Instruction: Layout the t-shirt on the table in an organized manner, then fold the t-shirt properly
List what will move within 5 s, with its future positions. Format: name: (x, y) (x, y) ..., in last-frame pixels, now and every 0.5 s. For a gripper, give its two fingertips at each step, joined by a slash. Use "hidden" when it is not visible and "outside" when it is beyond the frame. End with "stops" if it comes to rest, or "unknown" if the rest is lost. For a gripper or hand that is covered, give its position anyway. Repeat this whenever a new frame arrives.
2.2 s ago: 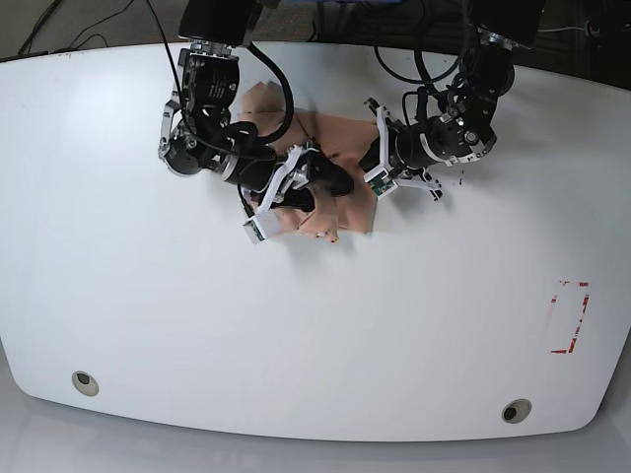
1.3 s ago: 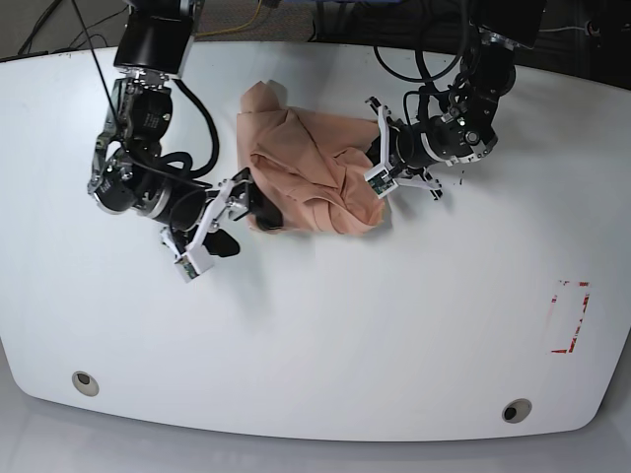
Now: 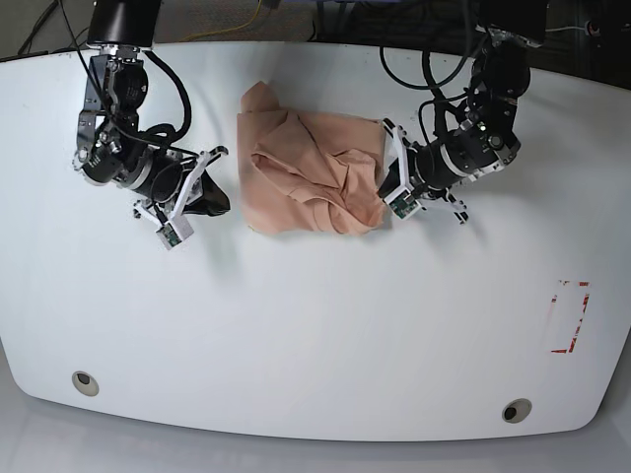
peach t-shirt: (309, 168) (309, 168) (310, 167) (313, 165) (314, 164) (314, 164) (314, 164) (319, 166) (327, 169) (335, 172) (339, 174)
robot's left gripper: (383, 202)/(381, 201) (398, 217)/(396, 215) (414, 227)/(412, 225) (436, 256)/(434, 254) (423, 245)/(421, 243) (360, 189)/(359, 187) (327, 131)/(326, 129) (347, 126)/(346, 124) (383, 170)/(381, 168) (398, 203)/(397, 202) (356, 189)/(355, 187)
robot's right gripper: (227, 212)/(226, 213) (251, 198)/(250, 199) (314, 177)/(313, 178) (376, 192)/(375, 193) (287, 210)/(286, 210) (270, 243)/(269, 244) (282, 254)/(281, 255) (279, 227)/(278, 228) (270, 197)/(269, 198) (273, 192)/(272, 193) (275, 240)/(274, 241)

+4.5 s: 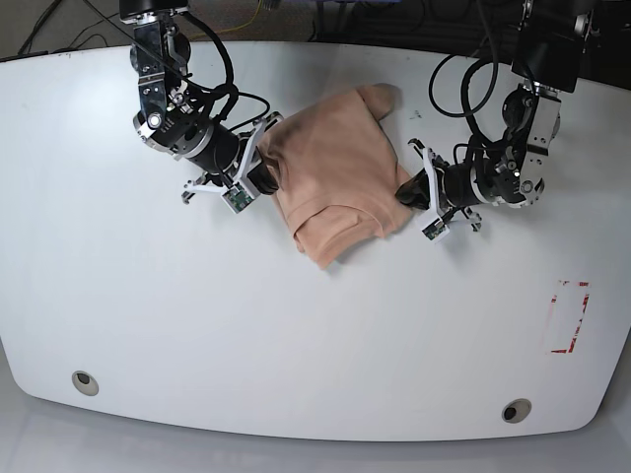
peach t-shirt: (335, 172) (339, 174) (343, 175) (345, 175) (346, 185) (347, 190) (349, 190) (350, 189) (350, 189) (350, 189) (361, 190)
robot's left gripper: (398, 203)/(397, 202) (356, 189)/(355, 187) (336, 137)/(334, 135) (347, 132)/(345, 130) (372, 164)/(370, 163) (405, 186)/(404, 185) (392, 187)/(390, 185) (359, 212)/(357, 211) (342, 241)/(340, 239) (325, 243)/(322, 242) (313, 214)/(311, 212)
robot's right gripper: (273, 192)/(272, 193) (275, 240)/(274, 241) (299, 257)/(298, 257) (300, 224)/(300, 224) (304, 197)/(303, 197) (315, 188)/(314, 189) (297, 224)/(295, 224) (270, 248)/(269, 249) (220, 250)/(218, 250) (190, 235)/(189, 236) (183, 222)/(182, 223)

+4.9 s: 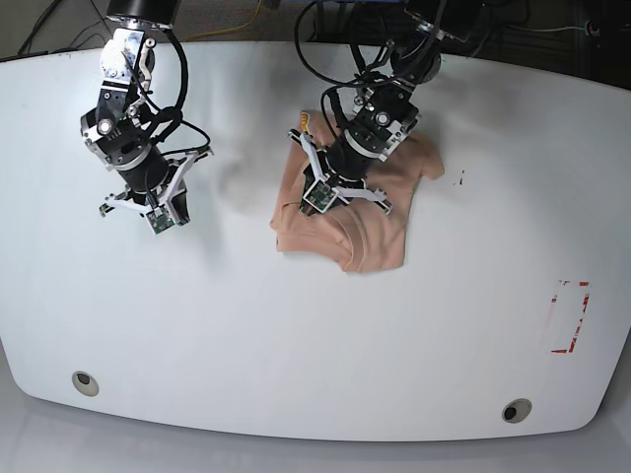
peach t-shirt: (350, 189) (405, 194) (459, 198) (496, 182) (533, 166) (541, 162) (543, 162) (550, 164) (569, 169) (576, 171) (576, 172)
robot's left gripper: (310, 217)/(308, 216) (351, 216)/(349, 215) (432, 219)/(430, 218) (490, 194)/(488, 193) (516, 208)/(514, 207) (453, 196)/(451, 194) (454, 151)/(452, 150) (493, 145)/(491, 145) (539, 141)/(537, 140) (545, 148)/(543, 147) (497, 178)/(495, 177)
robot's right gripper: (183, 223)/(182, 224) (184, 220)/(183, 221) (190, 211)/(189, 211) (198, 196)/(197, 196) (204, 191)/(202, 192) (203, 192)/(202, 193) (204, 190)/(203, 191) (204, 184)/(203, 185) (206, 175)/(204, 176) stops

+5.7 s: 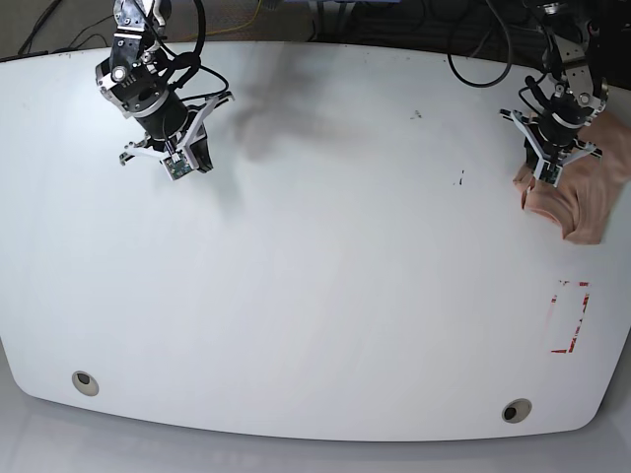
peach t-shirt: (578, 172) (592, 174) (596, 174) (596, 174) (598, 175) (605, 175) stops
robot's left gripper: (535, 173)/(533, 173) (574, 169)/(572, 168) (558, 179)/(556, 178) (518, 206)/(516, 205) (538, 198)/(536, 197) (579, 193)/(577, 193) (579, 211)/(577, 210) (590, 215)/(587, 215) (585, 206)/(583, 205) (577, 203)/(575, 203) (569, 238)/(567, 238)
robot's right gripper: (206, 171)/(205, 172) (212, 174)/(211, 174) (211, 174)/(210, 175) (212, 174)/(210, 175) (211, 174)/(209, 175) (211, 174)/(210, 175) (211, 174)/(210, 175) (211, 174)/(210, 175) (211, 174)/(210, 175) (211, 168)/(210, 168) (189, 172)/(187, 173)

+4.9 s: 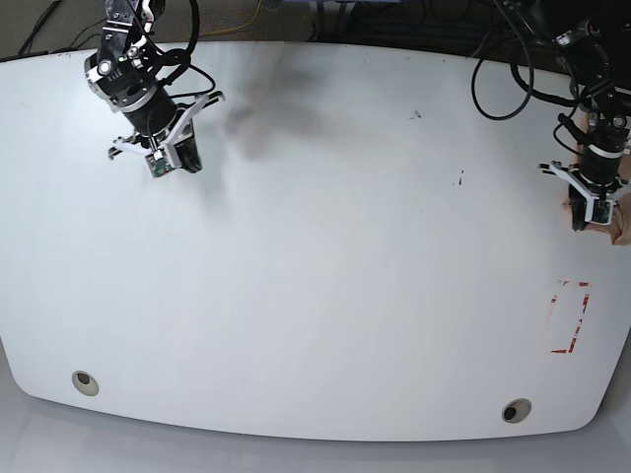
robot's left gripper: (578, 233)/(575, 232) (483, 244)/(481, 243) (405, 230)/(402, 229) (397, 173)/(394, 172) (422, 115)/(420, 114) (444, 76)/(442, 75) (453, 34)/(451, 34) outside outside outside (431, 1)/(430, 0)
robot's right gripper: (194, 172)/(193, 173) (178, 188)/(177, 189) (165, 199)/(164, 199) (162, 179)/(161, 179) (163, 126)/(161, 127) (163, 71)/(162, 72) (174, 6)/(173, 6) outside outside outside outside

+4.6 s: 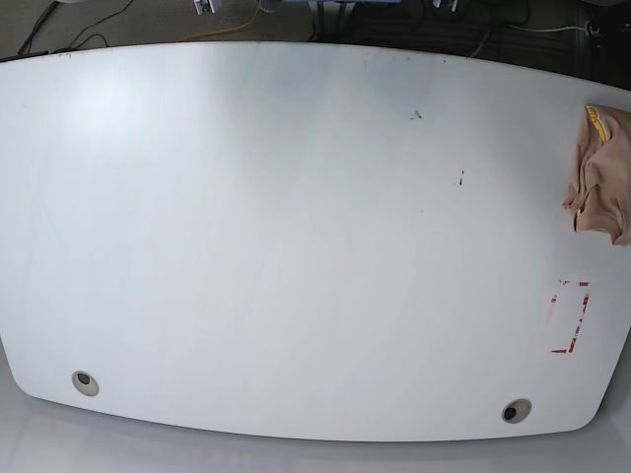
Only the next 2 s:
robot's left gripper: outside (431, 2)/(430, 2) (432, 8)/(430, 8) (437, 36)/(436, 36) (437, 27)/(435, 27)
robot's right gripper: outside outside outside (243, 3)/(242, 3) outside

